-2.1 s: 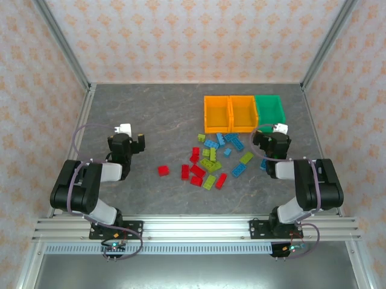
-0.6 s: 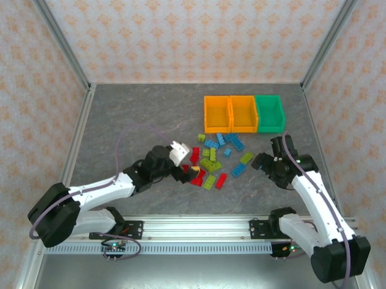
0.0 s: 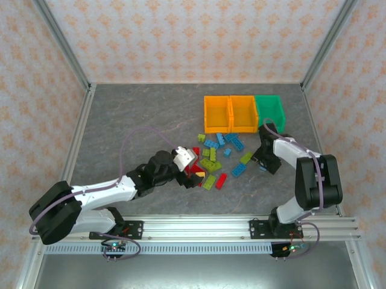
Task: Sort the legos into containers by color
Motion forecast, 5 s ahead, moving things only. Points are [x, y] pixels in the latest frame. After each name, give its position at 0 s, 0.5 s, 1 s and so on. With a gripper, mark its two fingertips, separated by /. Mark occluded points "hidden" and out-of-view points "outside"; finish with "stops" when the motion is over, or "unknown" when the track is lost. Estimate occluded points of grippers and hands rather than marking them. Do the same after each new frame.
blue lego brick: [264, 165] hidden hidden hidden hidden [273, 117] [273, 117] [273, 117] hidden [273, 117] [273, 117]
blue lego brick: [239, 170] [239, 170] [239, 170] [239, 170] [239, 171] [239, 171] hidden hidden [266, 113] stops
robot's left gripper: [190, 155]/[204, 172] [188, 152]/[202, 169] [184, 148]/[199, 165] stops
robot's right gripper: [258, 161]/[269, 169] [273, 142]/[277, 145] [271, 107]/[276, 109] [270, 112]/[280, 118] [238, 161]/[252, 169] [235, 169]/[243, 174] [269, 142]/[273, 146] [269, 108]/[276, 112] [268, 124]/[279, 132] [241, 153]/[255, 159] [246, 160]/[251, 163]

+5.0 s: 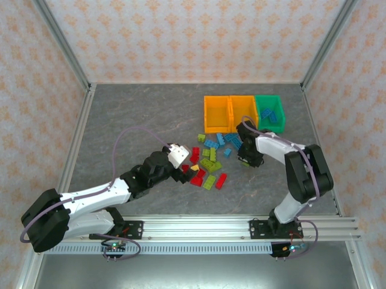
lime green lego brick: [247, 161] hidden [246, 116] [240, 122] stops
small red lego brick: hidden hidden hidden [163, 170] [163, 170] hidden hidden hidden [216, 120] stops
long red lego brick: [221, 181] [221, 181] [221, 181] [221, 181] [221, 181] [221, 181] [221, 181] [221, 181] [221, 181] [224, 174] [230, 162]
robot's left gripper: [181, 148]/[197, 165] [179, 147]/[195, 163] [172, 144]/[191, 157] [177, 135]/[195, 135] [149, 165]/[167, 162] [160, 170]/[168, 168] [182, 126]/[190, 124] [209, 111]/[218, 111] [201, 110]/[215, 112] [170, 124]/[188, 136] [169, 132]/[184, 150]
robot's right gripper: [246, 160]/[251, 162] [251, 112]/[257, 113] [242, 111]/[253, 114] [239, 129]/[255, 136] [225, 163]/[245, 169] [223, 157]/[243, 164] [234, 139]/[255, 149] [241, 140]/[262, 151] [229, 157]/[248, 164] [219, 181]/[231, 185] [229, 162]/[233, 164]

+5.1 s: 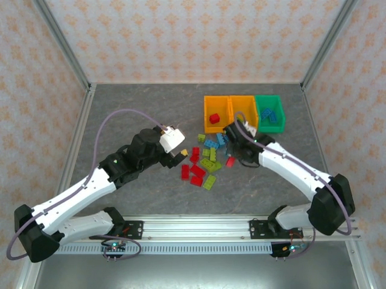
long red lego brick: [231, 160] [220, 113] stops
lime green lego brick: [213, 154] [213, 154] [213, 154] [213, 154] [217, 155] [228, 133] [238, 111] [238, 111] hidden hidden [238, 111]
robot's left gripper: [169, 131]/[184, 149] [173, 134]/[186, 157] [171, 133]/[185, 156] [172, 135]/[185, 157] [172, 135]/[185, 157] [171, 135]/[185, 157] [171, 135]/[184, 157] [172, 135]/[185, 157] [172, 135]/[185, 157] [172, 135]/[185, 157] [166, 131]/[181, 153]
robot's right gripper: [234, 150]/[237, 151] [221, 103]/[227, 103] [224, 118]/[236, 120] [210, 155]/[219, 157] [217, 154]/[221, 154] [250, 102]/[253, 104] [248, 110]/[257, 113] [239, 142]/[251, 144] [232, 143]/[242, 144] [240, 150]/[246, 152] [269, 104]/[274, 107]

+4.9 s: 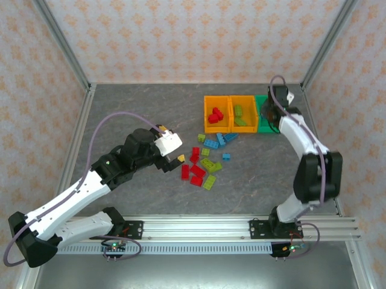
lime green lego brick: [207, 164] [207, 164] [207, 164] hidden hidden hidden hidden hidden [242, 112] stops
robot's right gripper: [268, 110]/[272, 113] [268, 103]/[277, 109] [229, 130]/[241, 134] [202, 164]/[217, 160] [206, 166]/[212, 165] [241, 117]/[247, 118] [241, 102]/[252, 105] [231, 133]/[245, 137] [220, 153]/[233, 154] [228, 148]/[234, 149] [275, 106]/[279, 109]

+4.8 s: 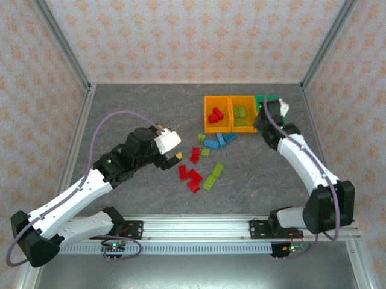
small red lego brick: [194, 159] [194, 159] hidden hidden hidden hidden hidden [210, 108] stops
robot's left gripper: [164, 131]/[179, 152] [163, 130]/[178, 152] [163, 127]/[181, 144] [181, 150]/[198, 155] [189, 159]/[196, 161] [195, 153]/[200, 155] [210, 109]/[219, 111] [201, 107]/[214, 111] [177, 132]/[189, 151] [179, 138]/[188, 160] [176, 136]/[186, 160]
robot's right gripper: [262, 120]/[267, 123] [268, 96]/[279, 102] [244, 121]/[259, 128] [227, 155]/[244, 161] [229, 154]/[246, 161] [231, 153]/[248, 159] [238, 146]/[255, 155] [236, 156]/[252, 166] [210, 168]/[227, 174] [220, 171]/[226, 173] [247, 122]/[252, 125]

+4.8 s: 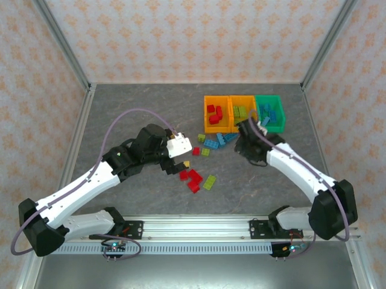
lime green lego brick: [209, 182] [209, 182] [209, 182] [209, 182] [210, 182] [212, 183] [224, 168] [240, 133] [244, 112] hidden [238, 110]
robot's right gripper: [240, 148]/[245, 151] [243, 104]/[249, 106] [242, 116]/[256, 121] [210, 177]/[226, 182] [203, 178]/[217, 182] [208, 181]/[219, 184] [216, 179]/[221, 180] [244, 118]/[249, 120] [243, 106]/[254, 110] [222, 137]/[234, 139] [216, 141]/[226, 143]

